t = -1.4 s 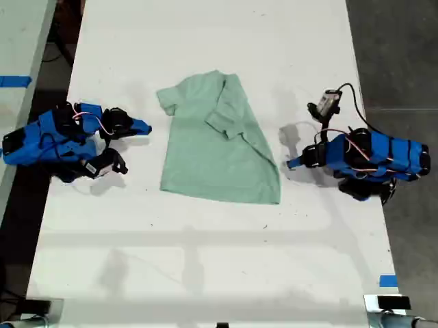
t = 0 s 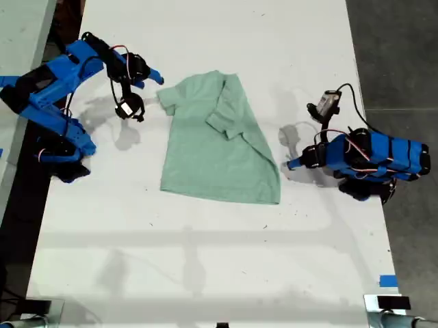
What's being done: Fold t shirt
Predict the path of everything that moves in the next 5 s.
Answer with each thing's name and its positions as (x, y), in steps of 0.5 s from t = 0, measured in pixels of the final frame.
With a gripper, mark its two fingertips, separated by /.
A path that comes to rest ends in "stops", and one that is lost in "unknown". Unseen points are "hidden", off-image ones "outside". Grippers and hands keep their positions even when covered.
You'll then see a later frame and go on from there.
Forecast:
robot's left gripper: (148, 80)/(160, 78) (163, 89)/(174, 88) (155, 107)/(155, 106) (181, 101)/(182, 101) (203, 113)/(208, 112) (194, 95)/(198, 94) (148, 155)/(148, 155) (149, 157)/(149, 156) (149, 144)/(149, 144) (149, 139)/(150, 139) (150, 139)/(150, 139)

